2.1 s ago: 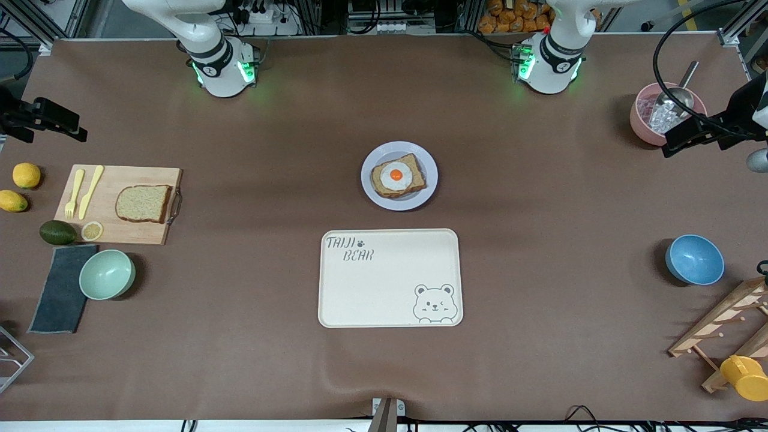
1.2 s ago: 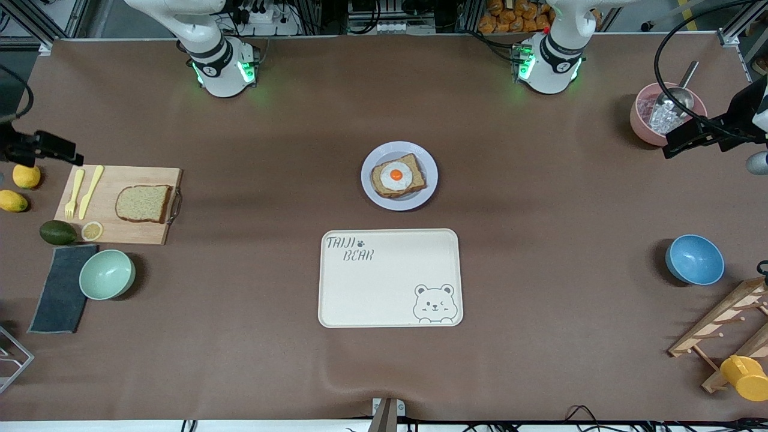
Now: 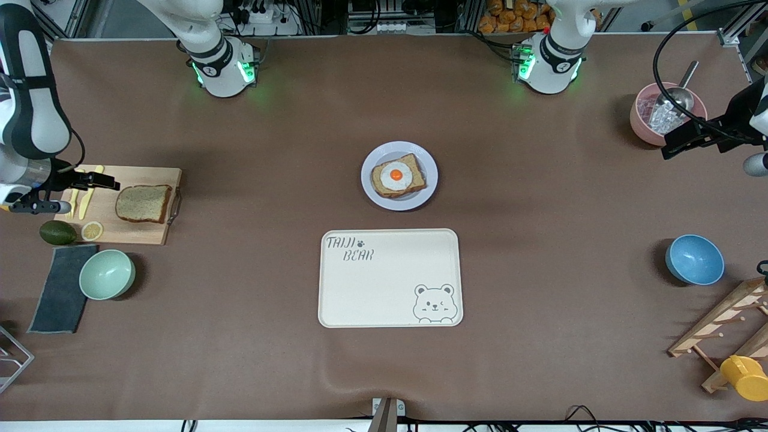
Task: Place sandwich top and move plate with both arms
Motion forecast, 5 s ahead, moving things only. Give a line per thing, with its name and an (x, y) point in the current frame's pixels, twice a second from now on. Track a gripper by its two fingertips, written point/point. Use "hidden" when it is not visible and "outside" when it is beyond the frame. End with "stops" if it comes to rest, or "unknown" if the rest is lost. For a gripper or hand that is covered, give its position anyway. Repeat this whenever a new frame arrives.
robot's left gripper: (666, 155)/(716, 148) (665, 155)/(716, 148) (663, 155)/(714, 149) (660, 154)/(711, 149) (662, 155)/(713, 149) (674, 155)/(724, 147) (681, 154)/(732, 146) stops
robot's right gripper: (86, 186)/(116, 186) (98, 195)/(126, 196) (109, 199)/(136, 200) (115, 199)/(139, 200) (119, 200)/(138, 200) (123, 201)/(132, 200) (116, 201)/(123, 201) (112, 205)/(116, 204) (107, 203)/(110, 202) (92, 197)/(95, 196) (102, 198)/(105, 197)

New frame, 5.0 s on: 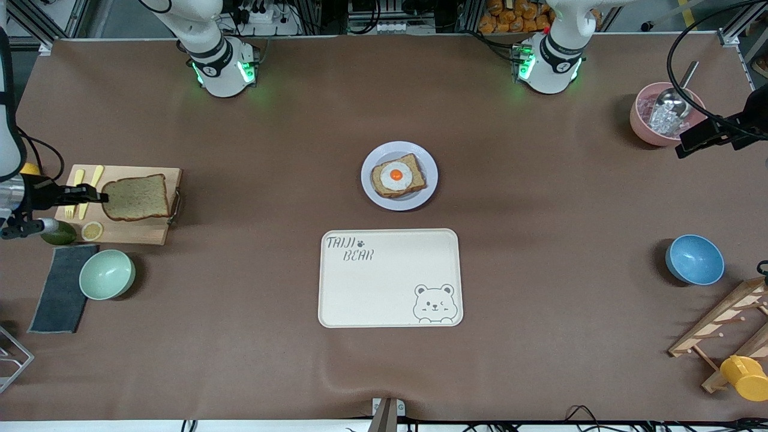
plain bread slice: (137, 198) (210, 199) (278, 197) (336, 189) (391, 181) (400, 170) stops
robot's left gripper: (680, 154)/(730, 146) (678, 155)/(728, 147) (672, 159)/(722, 151) (664, 164)/(713, 157) (660, 166)/(708, 159) (652, 169)/(700, 163) stops
robot's right gripper: (103, 198)/(105, 197) (169, 213)/(171, 212) (255, 203)/(257, 202) (326, 189)/(329, 187) (363, 186)/(366, 184) (377, 172)/(380, 171) (372, 174)/(375, 173) (370, 176)/(378, 173) (346, 177)/(371, 165) (288, 205)/(316, 192) (196, 215)/(229, 205)

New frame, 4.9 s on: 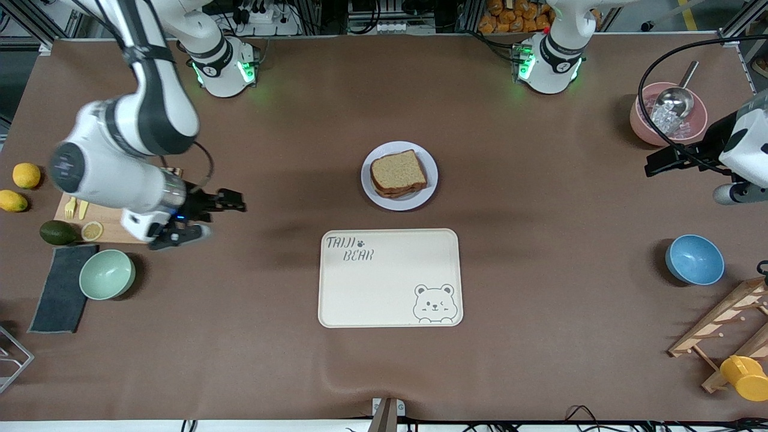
robot's left gripper: (649, 172)/(696, 166) (642, 174)/(689, 169) (631, 177)/(678, 173) (630, 177)/(676, 173) (609, 181)/(651, 177) (569, 190)/(601, 185) (539, 189)/(564, 183) (521, 189)/(538, 190) (498, 184)/(509, 188) (486, 179)/(494, 186) (470, 178)/(475, 186)
robot's right gripper: (211, 217)/(243, 207) (107, 189)/(147, 181) (42, 146)/(87, 146) (22, 138)/(71, 142) (22, 152)/(73, 156) (29, 159)/(81, 162) stops

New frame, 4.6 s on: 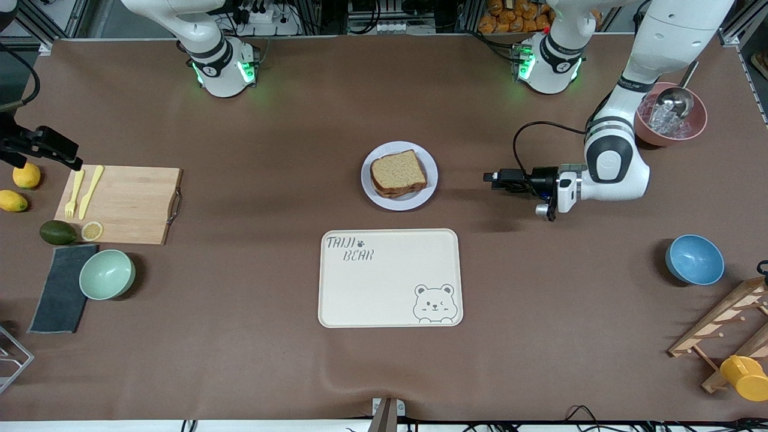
robot's left gripper: (484, 178)/(491, 186) (464, 178)/(470, 186) (454, 175)/(460, 185) (443, 174)/(449, 184) (435, 173)/(439, 185) (432, 172)/(436, 183) (430, 173)/(433, 182) (426, 175)/(429, 182) stops

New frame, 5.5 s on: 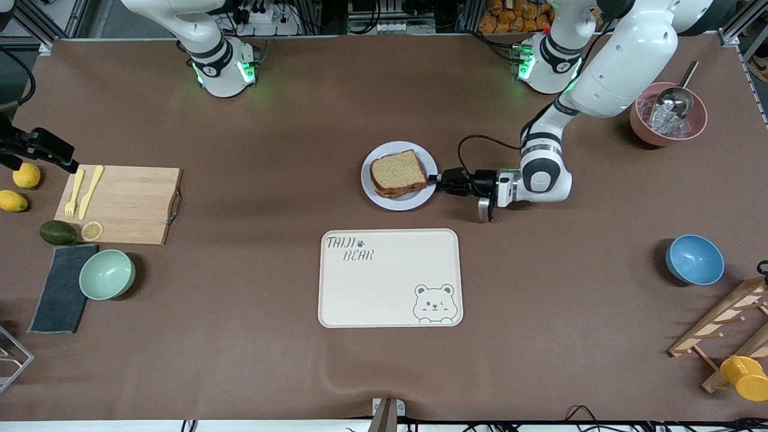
plain bread slice: (398, 172) (398, 172) (397, 171) (396, 171) (395, 175) (392, 183) (386, 185) (380, 187) (377, 195) (376, 213) (381, 231)
round white plate: (400, 176) (399, 176) (398, 176) (398, 175) (397, 179) (394, 186) (388, 189) (381, 191) (378, 198) (376, 215) (381, 232)
bread slice under egg: (398, 176) (398, 176) (398, 176) (398, 175) (396, 179) (393, 187) (387, 190) (381, 192) (378, 199) (376, 217) (381, 234)
robot's left gripper: (429, 179)/(431, 184) (430, 180)/(431, 183) (431, 182)/(432, 183) (431, 182)/(432, 183) (431, 184)/(431, 185) (428, 192)/(428, 192) (422, 196)/(423, 196) (415, 194)/(415, 195) (414, 200)/(414, 200) (414, 216)/(414, 217) (420, 232)/(420, 232)
robot's right gripper: (21, 166)/(73, 169) (22, 166)/(74, 169) (26, 167)/(78, 170) (28, 168)/(80, 170) (27, 168)/(80, 170) (28, 168)/(80, 170) (28, 168)/(80, 170) (30, 168)/(82, 169) (35, 164)/(82, 166) stops

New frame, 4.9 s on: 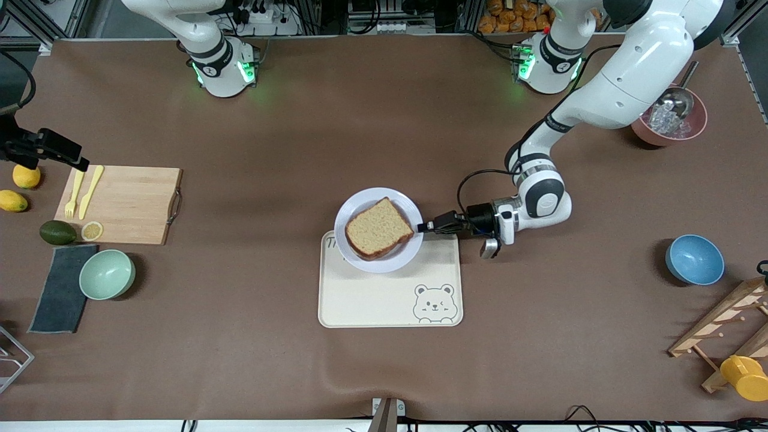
plain bread slice: (379, 228) (392, 244) (398, 253) (399, 262) (400, 266) (401, 268) stops
round white plate: (379, 229) (391, 245) (397, 255) (398, 263) (400, 269) (401, 270) stops
bread slice under egg: (379, 232) (392, 247) (398, 257) (399, 265) (400, 269) (401, 271) stops
robot's left gripper: (418, 229)/(418, 229) (429, 243)/(429, 243) (440, 253)/(440, 253) (438, 261)/(438, 261) (438, 265)/(438, 265) (439, 267)/(439, 267) stops

